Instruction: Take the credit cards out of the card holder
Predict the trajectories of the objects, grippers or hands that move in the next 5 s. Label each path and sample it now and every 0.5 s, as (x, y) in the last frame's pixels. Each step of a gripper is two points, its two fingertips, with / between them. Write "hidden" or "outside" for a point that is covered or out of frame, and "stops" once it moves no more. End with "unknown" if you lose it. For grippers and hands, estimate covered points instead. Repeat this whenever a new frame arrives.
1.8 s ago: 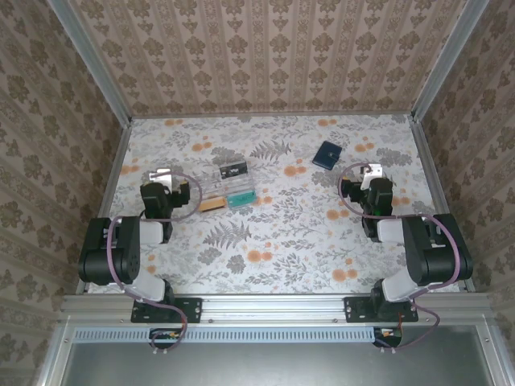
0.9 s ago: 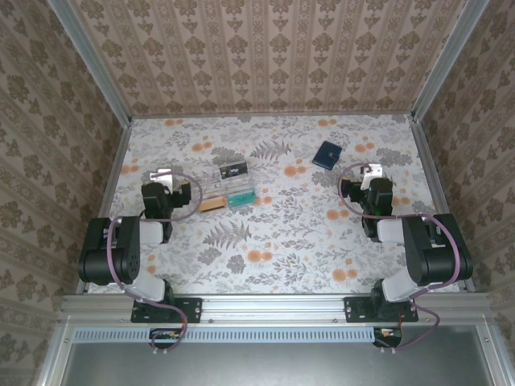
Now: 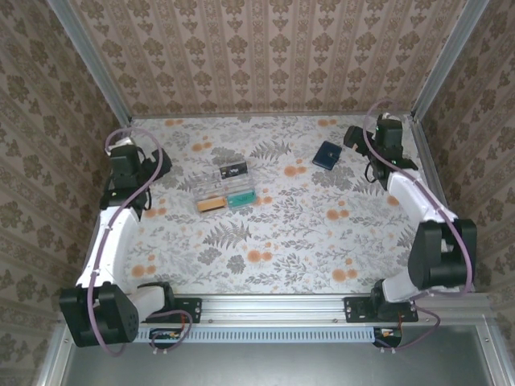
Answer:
dark blue card holder: (327, 155) (326, 155) (323, 158) (307, 172) (297, 192) (290, 214) (286, 227) (287, 227) (287, 228) (284, 228) (272, 227)
robot's left gripper: (132, 170)/(159, 156) (157, 176)/(185, 166) (160, 179)/(188, 169) (163, 176)/(192, 166) (178, 177)/(205, 169) (194, 183)/(222, 176) (194, 185)/(222, 178) (192, 186)/(220, 179) (192, 187)/(221, 180) (213, 192)/(222, 189) (241, 204)/(242, 204)
robot's right gripper: (352, 133)/(378, 144) (321, 145)/(344, 153) (321, 150)/(336, 154) (310, 164)/(320, 166) (293, 205)/(304, 205) (284, 220)/(298, 217) (282, 223)/(292, 220) (285, 226)/(295, 223) (289, 227)/(296, 225) (290, 225)/(290, 225) (278, 222)/(279, 222)

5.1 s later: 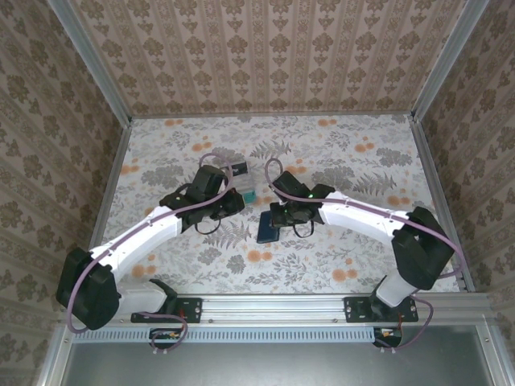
robot's left gripper: (240, 204)/(242, 204) (233, 209)/(241, 207) (241, 219)/(248, 217) (253, 226)/(260, 226) (258, 230)/(267, 229) (261, 229)/(269, 228) (274, 227)/(281, 227) (274, 226)/(282, 226) (269, 226)/(277, 226) (254, 229)/(262, 228) (250, 233)/(259, 231)
robot's right gripper: (276, 219)/(276, 219) (265, 214)/(266, 214) (293, 217)/(293, 217) (307, 228)/(308, 228) (304, 228)/(309, 227) (299, 226)/(306, 226) (300, 227)/(306, 227) (292, 220)/(302, 222) (295, 228)/(298, 229) stops

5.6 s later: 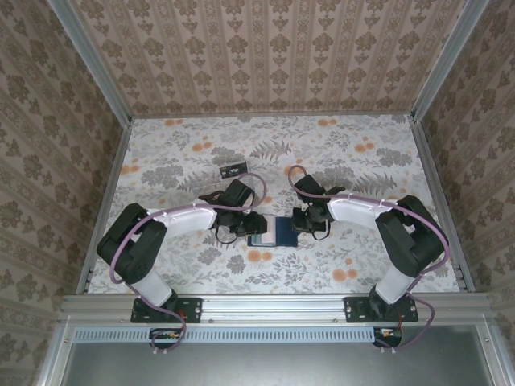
robot's left gripper: (256, 232)/(264, 231) (261, 229)/(270, 228) (252, 228)/(262, 227) (255, 228)/(265, 228) (254, 230)/(264, 229) (262, 229)/(272, 228) (276, 226)/(285, 226) (284, 225)/(293, 224) (254, 212)/(257, 212) (252, 224)/(252, 224) (253, 230)/(253, 230)
robot's right gripper: (296, 229)/(299, 229) (298, 228)/(301, 228) (297, 228)/(299, 228) (296, 228)/(299, 228) (296, 228)/(299, 228) (296, 228)/(298, 228) (296, 228)/(299, 228) (299, 216)/(305, 217) (283, 211)/(291, 212) (269, 223)/(272, 224) (271, 228)/(275, 229)

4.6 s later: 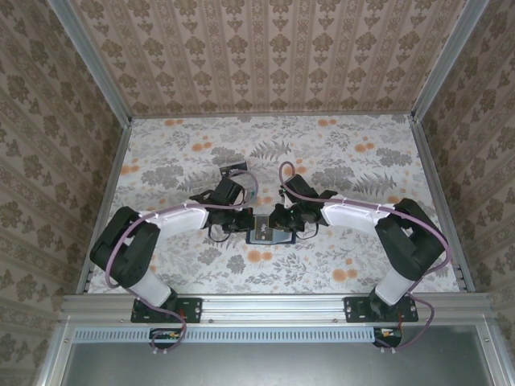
black VIP credit card: (264, 228) (265, 228) (266, 228) (266, 228) (266, 228) (265, 228) (265, 228) (265, 228) (265, 228) (266, 225) (271, 212)
robot's right gripper: (270, 225)/(273, 226) (271, 228)/(275, 230) (274, 230)/(278, 231) (271, 229)/(275, 230) (276, 229)/(276, 230) (280, 227)/(285, 229) (276, 226)/(281, 228) (273, 228)/(278, 230) (271, 228)/(273, 229) (276, 229)/(276, 229) (286, 224)/(286, 225)

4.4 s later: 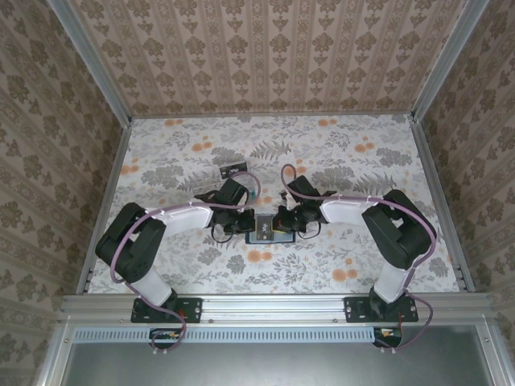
black VIP credit card: (265, 228) (270, 215) (275, 202) (272, 188) (266, 183) (262, 181) (243, 176) (236, 170) stops
robot's left gripper: (252, 229)/(252, 229) (252, 229)/(252, 229) (242, 203)/(255, 200) (248, 189)/(255, 184) (255, 186)/(258, 183) (258, 182)/(258, 182) (242, 178)/(242, 178) (227, 170)/(227, 170) (232, 164)/(232, 164) (233, 168)/(233, 168) (233, 173)/(233, 173)
robot's right gripper: (274, 229)/(274, 229) (285, 226)/(286, 227) (289, 215)/(289, 215) (280, 187)/(280, 187) (274, 183)/(275, 183) (273, 183)/(276, 184) (276, 183)/(291, 187) (289, 178)/(309, 178) (297, 176)/(320, 175) stops

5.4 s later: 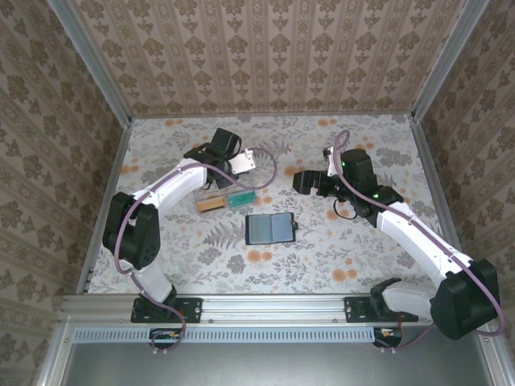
robot's left gripper: (228, 168)/(231, 175) (221, 153)/(229, 167) (190, 149)/(213, 160) (210, 201)/(226, 199) (240, 218)/(249, 215) (249, 227)/(254, 225) (251, 230)/(256, 229) (255, 230)/(260, 228) (256, 226)/(264, 224) (251, 225)/(258, 223) (251, 230)/(258, 228)
robot's right gripper: (295, 178)/(318, 179) (291, 181)/(313, 182) (278, 190)/(297, 189) (282, 216)/(294, 215) (289, 230)/(300, 229) (292, 234)/(299, 233) stops

